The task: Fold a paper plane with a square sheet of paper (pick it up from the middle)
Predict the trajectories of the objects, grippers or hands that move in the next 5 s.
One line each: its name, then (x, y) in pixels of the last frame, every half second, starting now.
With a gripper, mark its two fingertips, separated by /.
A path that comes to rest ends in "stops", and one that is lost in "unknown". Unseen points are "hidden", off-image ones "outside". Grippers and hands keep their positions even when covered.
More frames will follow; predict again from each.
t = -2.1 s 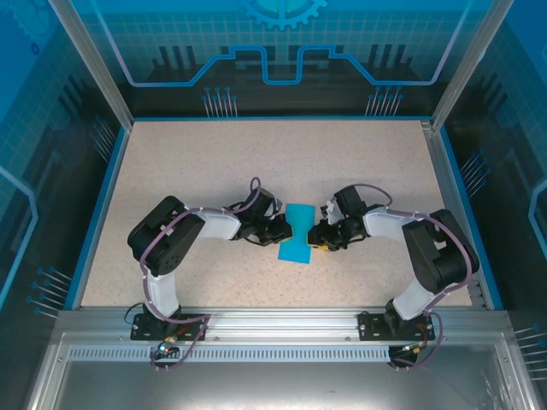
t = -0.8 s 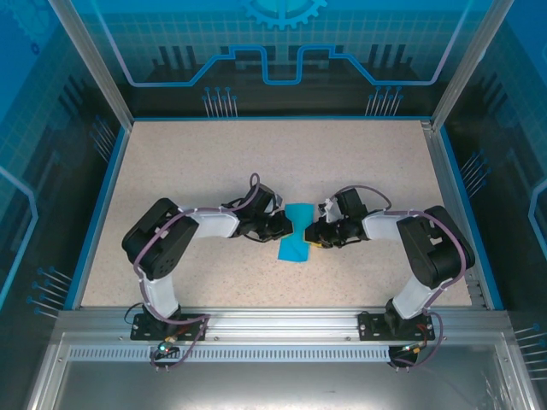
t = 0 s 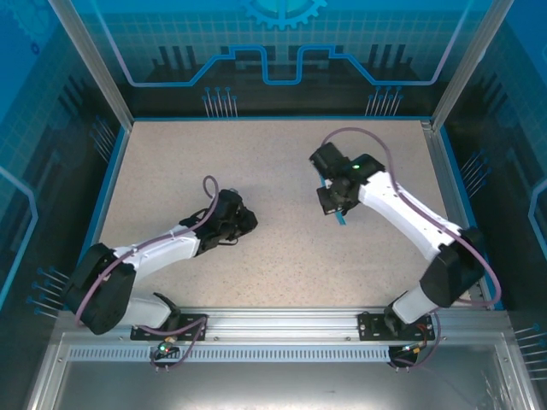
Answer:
blue sheet of paper: (331, 195) (299, 225) (299, 225) (298, 225) (297, 226) stops
robot's left gripper: (250, 222)/(253, 220) (230, 221)/(235, 218) (247, 226)/(254, 222) (263, 220)/(270, 216) (281, 206)/(286, 203) (283, 210)/(288, 207) (281, 212)/(286, 209) stops
robot's right gripper: (336, 203)/(336, 203) (285, 236)/(295, 232) (295, 228)/(299, 229) (294, 239)/(298, 241) (289, 234)/(296, 239) (300, 214)/(310, 218) (302, 220)/(313, 223) (306, 224)/(314, 229) (303, 228)/(312, 232) (299, 221)/(307, 226) (297, 214)/(301, 217)

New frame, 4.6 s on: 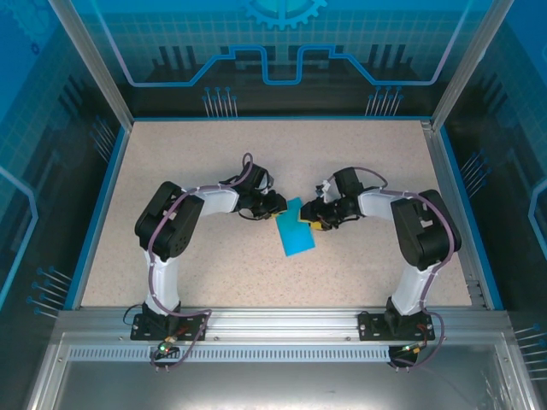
robot's left gripper: (281, 212)/(286, 210) (283, 218)/(291, 215) (287, 233)/(297, 232) (279, 228)/(290, 227) (279, 227)/(290, 225) (290, 235)/(303, 237) (302, 257)/(317, 269) (299, 253)/(313, 268) (305, 259)/(306, 260) (301, 253)/(301, 253) (296, 248)/(296, 248)
robot's right gripper: (299, 220)/(306, 224) (297, 215)/(300, 216) (303, 227)/(304, 227) (308, 230)/(309, 231) (310, 233)/(312, 235) (300, 222)/(305, 225) (302, 227)/(305, 229) (302, 222)/(306, 224) (304, 223)/(308, 225) stops

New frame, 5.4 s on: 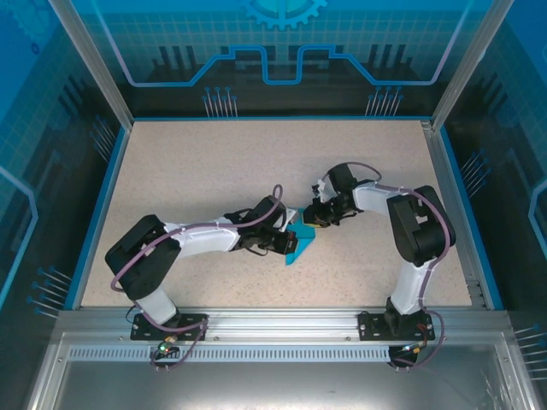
robot's right gripper: (303, 223)/(305, 224) (305, 227)/(308, 228) (305, 227)/(308, 228) (305, 227)/(308, 228) (305, 227)/(308, 228) (304, 226)/(309, 227) (312, 230)/(312, 230) (297, 255)/(297, 255) (292, 255)/(292, 255) (292, 257)/(292, 257) (294, 260)/(294, 260)

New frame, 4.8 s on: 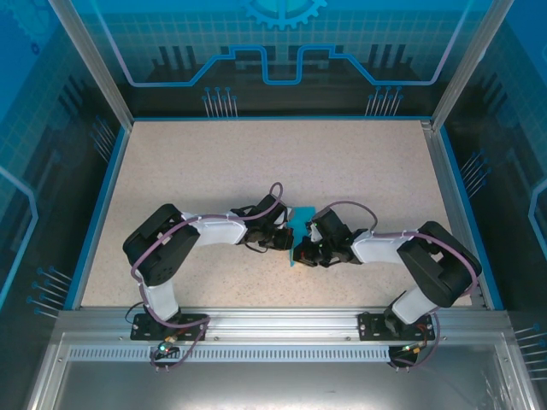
robot's right gripper: (293, 259)/(293, 259) (292, 259)/(293, 259) (290, 262)/(291, 262) (297, 247)/(297, 247) (300, 247)/(300, 248) (303, 247)/(304, 247) (304, 244)/(305, 244) (309, 234)/(310, 235) (313, 235)/(314, 235) (314, 234)/(314, 235) (313, 229)/(314, 230)

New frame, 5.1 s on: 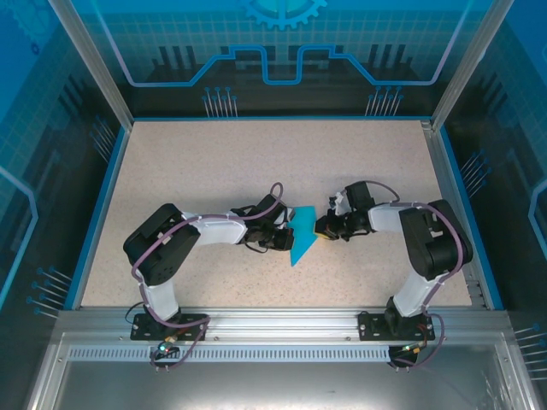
robot's left gripper: (290, 246)/(290, 246) (290, 246)/(290, 246) (288, 246)/(289, 247) (283, 236)/(290, 237) (302, 253)/(303, 253) (296, 261)/(297, 261) (283, 271)/(285, 271) (283, 261)/(287, 260) (293, 256)/(294, 255) stops
robot's right gripper: (314, 232)/(314, 232) (313, 225)/(314, 226) (307, 237)/(308, 237) (307, 238)/(308, 238) (308, 239)/(309, 240) (309, 240)/(310, 240) (308, 242)/(309, 242) (308, 241)/(309, 242) (310, 241)/(312, 242) (302, 239)/(303, 239) (305, 245)/(306, 245)

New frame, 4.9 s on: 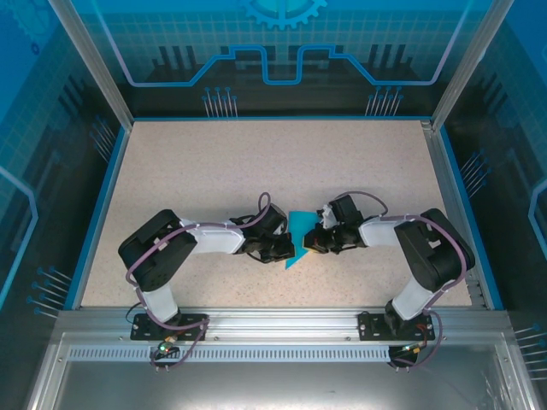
robot's left gripper: (291, 256)/(292, 256) (291, 256)/(292, 256) (287, 250)/(291, 250) (285, 246)/(290, 245) (286, 254)/(301, 256) (287, 253)/(304, 260) (284, 251)/(298, 257) (285, 251)/(299, 258) (288, 250)/(302, 256) (289, 251)/(298, 256) (292, 252)/(294, 253)
robot's right gripper: (304, 246)/(304, 246) (317, 233)/(321, 236) (316, 236)/(323, 240) (309, 230)/(315, 234) (305, 225)/(308, 227) stops

